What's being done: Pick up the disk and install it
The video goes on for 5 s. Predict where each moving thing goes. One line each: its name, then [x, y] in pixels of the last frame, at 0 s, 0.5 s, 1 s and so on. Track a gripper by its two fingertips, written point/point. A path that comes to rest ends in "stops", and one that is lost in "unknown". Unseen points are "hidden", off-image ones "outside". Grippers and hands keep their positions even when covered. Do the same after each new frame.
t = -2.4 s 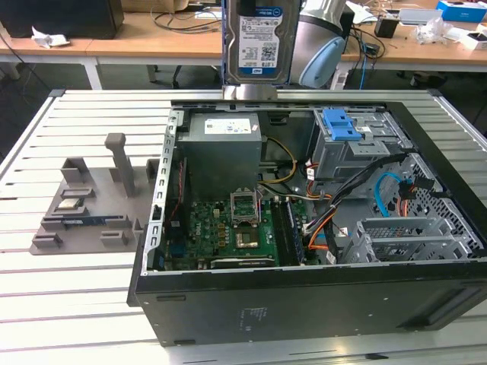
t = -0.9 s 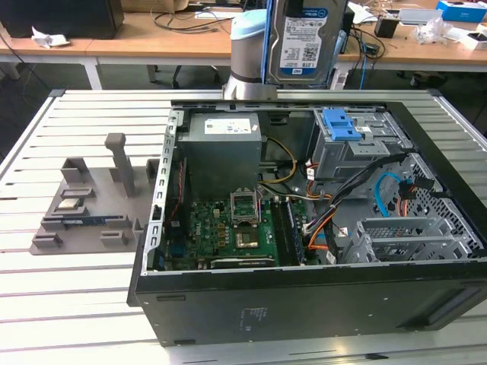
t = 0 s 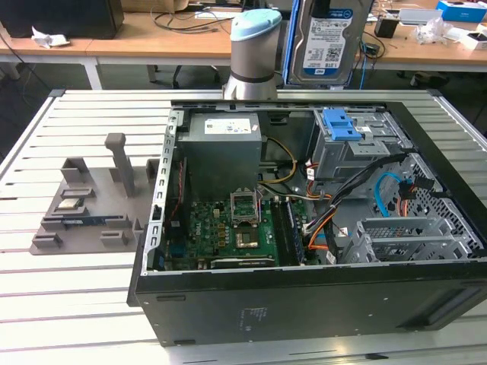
hard disk in blue caddy: [326, 36] [342, 36] [359, 37] [374, 37] [395, 38] [415, 38] [431, 38] [441, 39] [442, 39] [445, 40] [447, 42]
gripper: [317, 11]/[322, 18] [334, 11]/[339, 18] [349, 12]/[355, 19] [365, 12]/[371, 19] [394, 13]/[402, 20] [410, 13]/[419, 20] [422, 14]/[431, 21] [434, 14]/[443, 21] [436, 14]/[445, 21] [436, 14]/[445, 21] [439, 17]/[449, 24]

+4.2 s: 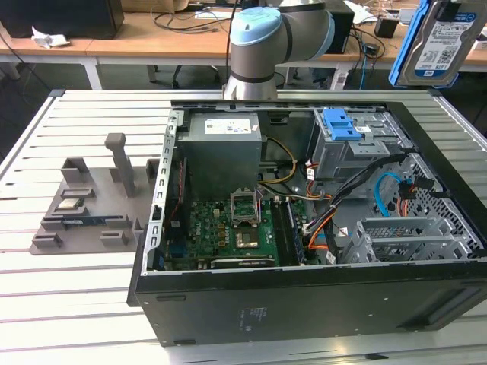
hard disk in blue caddy: [443, 39] [446, 41] [448, 43] [451, 45] [454, 47] [456, 50] [458, 52] [460, 53] [461, 55] [463, 57] [465, 59]
gripper: [436, 14]/[445, 21] [437, 15]/[446, 22] [441, 18]/[451, 25] [444, 20]/[454, 28] [448, 23]/[458, 31] [450, 26]/[461, 33] [452, 27]/[463, 35] [454, 29]/[464, 37] [455, 31]/[466, 39] [457, 32]/[468, 40] [459, 34]/[470, 42]

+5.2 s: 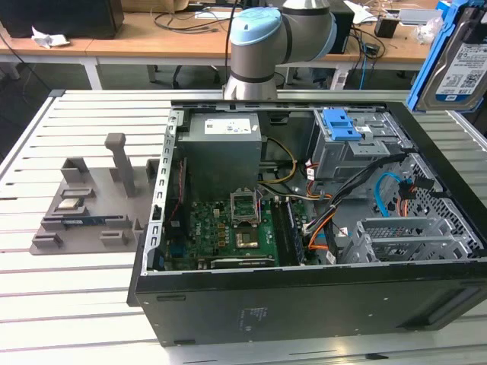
hard disk in blue caddy: [466, 60] [468, 62] [470, 64] [472, 67] [474, 69] [476, 72] [479, 75] [481, 78] [483, 82] [484, 92] [484, 102]
gripper: [460, 35]/[471, 44] [462, 38]/[474, 46] [464, 39]/[476, 48] [466, 42]/[478, 50] [469, 44]/[481, 53] [471, 47]/[483, 56] [473, 49]/[485, 59] [476, 52]/outside [480, 56]/outside [485, 61]/outside outside

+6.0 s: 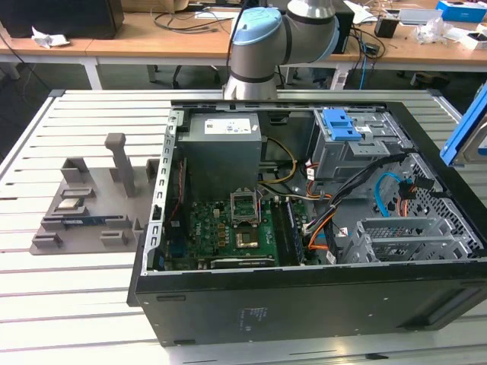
hard disk in blue caddy: [485, 122] [485, 137] [485, 151] [485, 165] [485, 179] [485, 193] [485, 201] [485, 202] [485, 203] [485, 203] [483, 200]

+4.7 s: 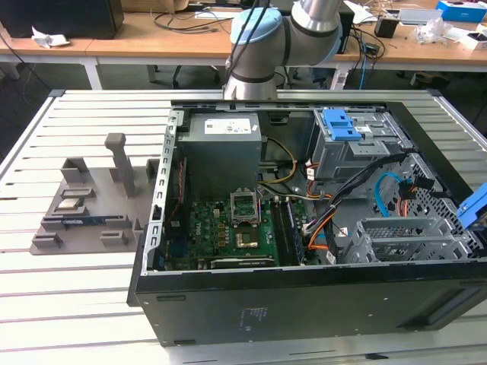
hard disk in blue caddy: [485, 204] [480, 197] [475, 190] [469, 182] [456, 183] [435, 182] [429, 177] [428, 172] [432, 173] stops
gripper: outside outside outside [480, 150]/outside [465, 151]/[480, 174] [442, 153]/[457, 176] [434, 147]/[447, 169] [438, 144]/[451, 165] [441, 145]/[455, 165] stops

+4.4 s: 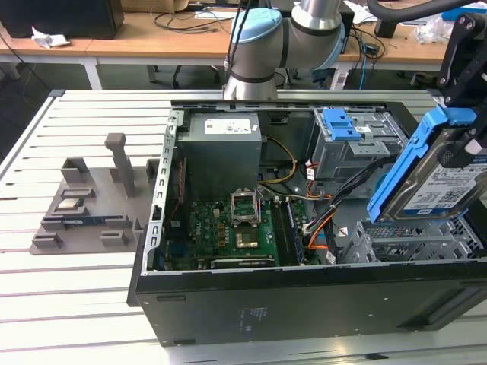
hard disk in blue caddy: [434, 173] [434, 173] [435, 178] [433, 184] [429, 190] [425, 195] [422, 198] [420, 201] [417, 205] [415, 208] [413, 211]
gripper: [442, 145]/[455, 165] [442, 145]/[455, 165] [442, 148]/[456, 168] [441, 155]/[454, 175] [435, 160]/[447, 180] [429, 166]/[441, 186] [427, 169]/[439, 189] [424, 173]/[436, 193] [421, 178]/[432, 197] [417, 183]/[428, 202] [415, 186]/[425, 206]

